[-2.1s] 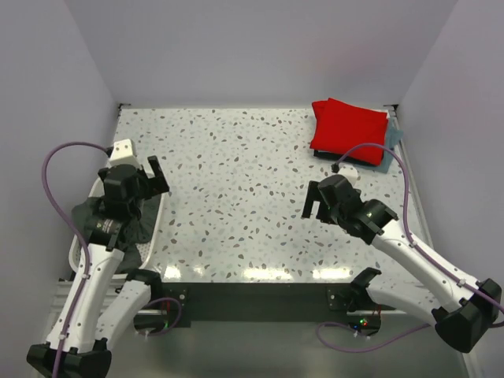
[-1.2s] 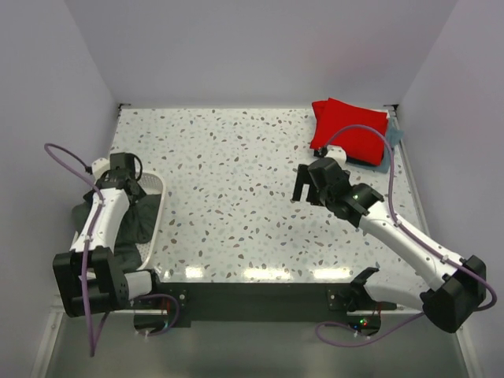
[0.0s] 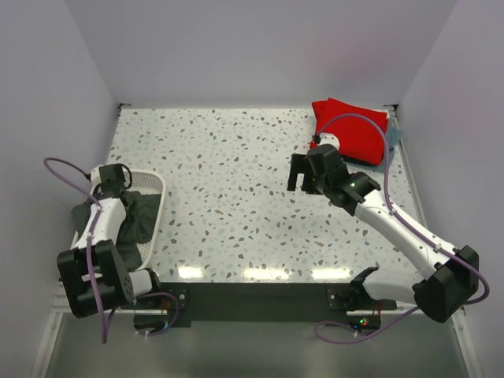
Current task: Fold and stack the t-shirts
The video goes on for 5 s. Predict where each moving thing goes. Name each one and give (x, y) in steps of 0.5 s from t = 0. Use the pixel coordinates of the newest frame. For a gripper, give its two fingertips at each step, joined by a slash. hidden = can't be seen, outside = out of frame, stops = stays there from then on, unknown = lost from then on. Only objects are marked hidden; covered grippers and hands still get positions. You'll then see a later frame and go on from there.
dark gray t-shirt: (118, 224) (126, 215) (133, 191) (173, 154) (225, 146) (278, 190) (283, 195) stops
robot's left gripper: (121, 212)/(123, 210) (137, 176)/(137, 176) (137, 126)/(137, 126) (160, 70)/(160, 70) (227, 60)/(227, 60) (243, 166)/(256, 164) (242, 207)/(255, 207) (250, 215)/(263, 216) (255, 211)/(269, 215) (254, 214)/(266, 218) (256, 216)/(263, 218)
robot's right gripper: (290, 181)/(318, 183) (289, 183)/(317, 187) (295, 183)/(322, 189) (296, 183)/(323, 189) (297, 184)/(324, 190) (305, 197)/(332, 203) (306, 213)/(332, 222) stops

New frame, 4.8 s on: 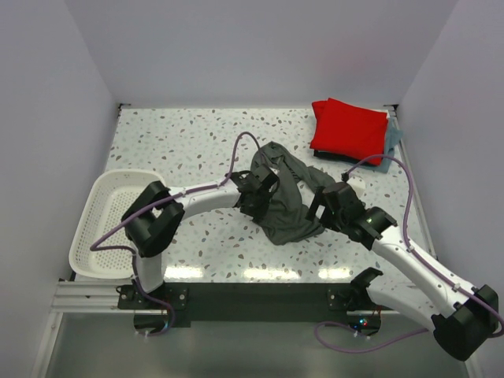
dark gray t-shirt: (283, 195) (283, 195) (283, 195) (269, 191) (259, 188) (260, 188) (261, 188) (261, 188) (260, 187) (256, 175) (261, 167)
robot's left gripper: (255, 215)/(263, 218) (255, 218)/(261, 220) (255, 219)/(259, 221) (241, 200)/(241, 200) (217, 187)/(217, 187) (216, 188)/(216, 188) (215, 189)/(215, 189) (216, 188)/(216, 188) (215, 188)/(215, 188) (209, 150)/(209, 150) (154, 113)/(154, 113)
robot's right gripper: (309, 213)/(335, 222) (309, 212)/(335, 222) (310, 212)/(336, 221) (315, 209)/(341, 218) (313, 208)/(333, 214) (322, 202)/(336, 207) (324, 203)/(336, 207) (325, 208)/(335, 211) (328, 209)/(336, 212) (333, 191)/(333, 191) (363, 146)/(363, 146)

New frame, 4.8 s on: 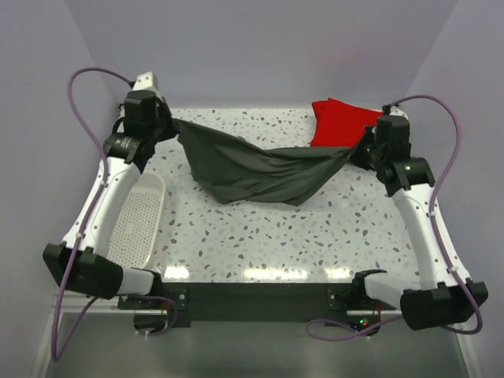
dark gray t-shirt: (255, 169) (272, 165) (285, 186) (290, 209) (290, 209) (290, 209) (290, 209) (291, 206) (292, 199) (291, 189) (291, 187)
robot's left gripper: (177, 124)/(177, 124) (121, 106)/(121, 106) (190, 145)/(191, 144) (193, 173)/(211, 170) (190, 205)/(208, 204) (189, 219)/(202, 218) (195, 224)/(201, 223) (203, 208)/(203, 208) (201, 179)/(201, 179) (204, 165)/(204, 165) (205, 171)/(205, 171)
robot's right gripper: (350, 153)/(350, 153) (412, 131)/(412, 131) (396, 144)/(396, 144) (371, 155)/(395, 169) (334, 204)/(355, 216) (328, 214)/(349, 226) (328, 214)/(348, 226) (323, 220)/(344, 231) (318, 209)/(339, 219) (314, 169)/(335, 177) (320, 217)/(341, 226)

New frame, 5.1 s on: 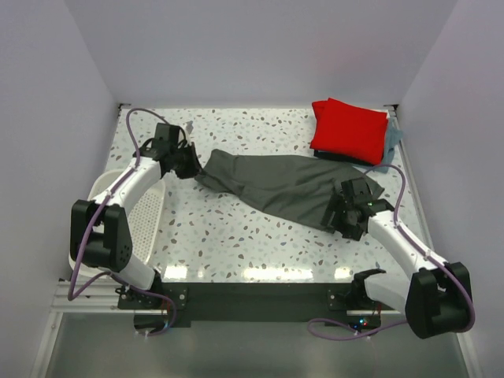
dark gray t-shirt: (291, 186) (291, 186) (291, 186) (291, 186) (285, 182) (287, 147) (282, 137) (266, 176) (275, 156) (273, 152) (267, 183)
robot's left gripper: (205, 174)/(205, 174) (204, 176)/(204, 176) (204, 176)/(204, 176) (204, 181)/(204, 181) (204, 166)/(204, 166) (199, 74)/(199, 74) (150, 50)/(150, 50) (172, 60)/(172, 60) (179, 63)/(179, 63) (142, 76)/(142, 76) (172, 77)/(172, 77)
robot's right gripper: (322, 226)/(342, 235) (325, 231)/(340, 238) (328, 231)/(338, 236) (331, 232)/(333, 232) (334, 210)/(334, 210) (377, 122)/(377, 122) (426, 122)/(426, 122) (399, 135)/(399, 135) (400, 135)/(400, 135) (421, 144)/(421, 144) (418, 143)/(418, 143)

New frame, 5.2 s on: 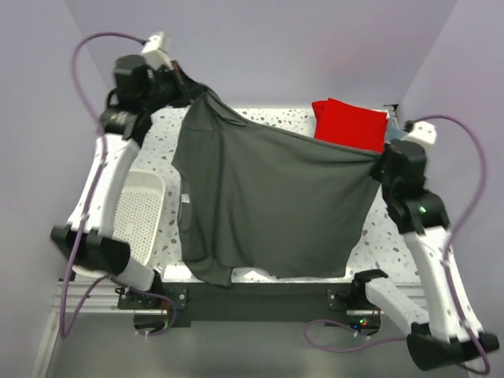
dark gray t-shirt: (265, 200) (277, 223) (277, 223) (277, 223) (278, 214) (274, 195) (268, 192) stops
robot's left gripper: (206, 88)/(206, 88) (223, 135)/(243, 134) (215, 179)/(236, 178) (221, 196)/(242, 195) (226, 182)/(247, 179) (217, 159)/(239, 158) (202, 145)/(227, 144) (190, 192)/(215, 191) (193, 194)/(218, 193) (199, 200)/(223, 199) (199, 201)/(222, 200)
robot's right gripper: (383, 158)/(383, 158) (356, 166)/(382, 177) (331, 190)/(354, 201) (324, 204)/(346, 216) (325, 197)/(348, 208) (324, 178)/(346, 189) (309, 179)/(332, 188) (310, 223)/(334, 231) (313, 242)/(337, 250) (314, 252)/(332, 259) (324, 250)/(326, 251)

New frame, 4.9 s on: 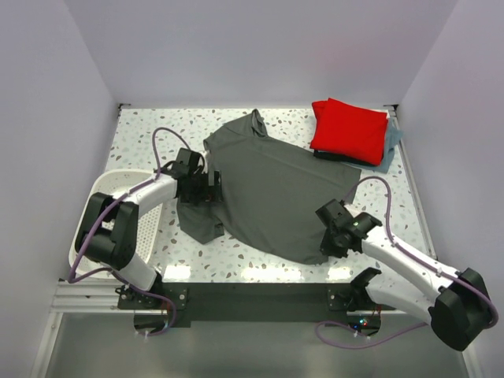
robot's left gripper: (199, 201)/(222, 200) (199, 202)/(222, 202) (198, 202)/(221, 201) (198, 202)/(221, 201) (200, 193)/(223, 193) (207, 181)/(229, 181) (205, 181)/(228, 181) (200, 186)/(224, 187) (195, 191)/(219, 190) (191, 197)/(215, 197) (205, 212)/(228, 213)
robot's right gripper: (324, 252)/(327, 253) (325, 247)/(329, 249) (326, 249)/(329, 251) (325, 265)/(327, 265) (319, 259)/(321, 259) (325, 250)/(331, 252) (317, 255)/(323, 257) (311, 267)/(319, 269) (309, 271)/(318, 273) (314, 272)/(314, 272) (317, 273)/(317, 273)

